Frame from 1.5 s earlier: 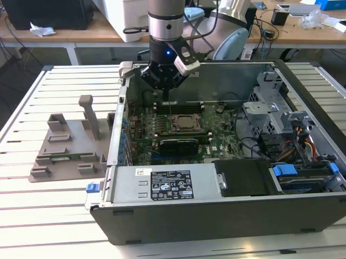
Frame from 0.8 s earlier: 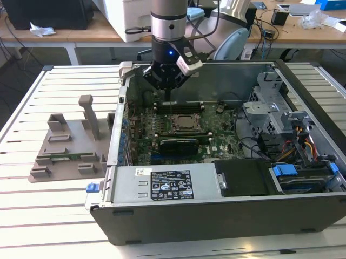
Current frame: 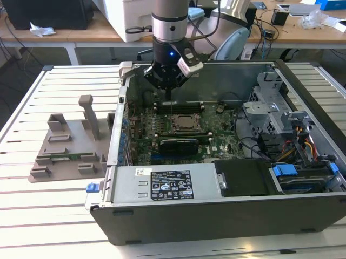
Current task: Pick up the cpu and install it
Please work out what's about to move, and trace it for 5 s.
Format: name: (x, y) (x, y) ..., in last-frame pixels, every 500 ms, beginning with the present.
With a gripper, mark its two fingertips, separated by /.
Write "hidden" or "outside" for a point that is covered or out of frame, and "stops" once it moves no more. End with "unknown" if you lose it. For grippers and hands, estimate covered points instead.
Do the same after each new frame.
metal CPU socket lever: (171, 109) (175, 109) (178, 109) (183, 110) (183, 110) (183, 110) (183, 110) (183, 111) (183, 112) stops
metal CPU socket lever: (197, 123) (196, 123) (194, 122) (186, 126) stops
gripper: (168, 99)/(168, 99) (168, 99)/(168, 99) (169, 100)/(169, 100) (171, 103)/(170, 103) (174, 106)/(174, 106) (176, 107)/(176, 107) (179, 108)/(179, 108) (182, 108)/(182, 109) (184, 110)/(184, 110) (187, 111)/(187, 111) (189, 112)/(188, 112)

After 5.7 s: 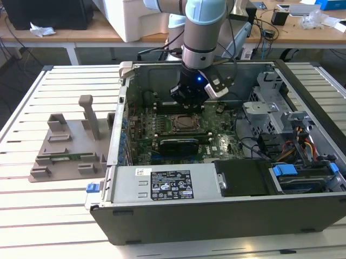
gripper: (189, 113)/(189, 113) (189, 114)/(189, 114) (189, 114)/(189, 114) (190, 112)/(190, 112) (191, 116)/(191, 116) (192, 122)/(192, 122) (193, 117)/(192, 117) (194, 109)/(193, 109) (194, 103)/(194, 103) stops

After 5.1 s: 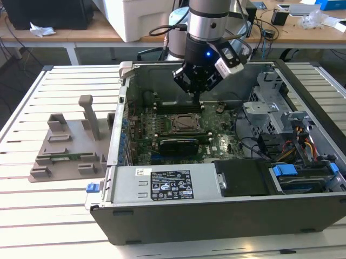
gripper: (195, 104)/(194, 104) (195, 110)/(195, 110) (195, 110)/(195, 110) (194, 107)/(194, 107) (195, 109)/(194, 109) (194, 114)/(194, 114) (191, 119)/(190, 119) (186, 124)/(185, 124) (183, 127)/(183, 127) (182, 130)/(182, 130) (176, 131)/(175, 131)

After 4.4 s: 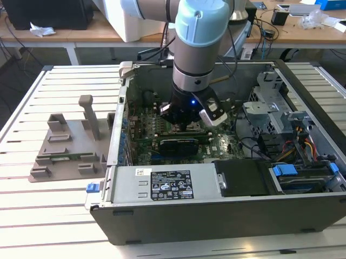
gripper: (182, 129)/(182, 129) (177, 131)/(177, 131) (171, 132)/(171, 132) stops

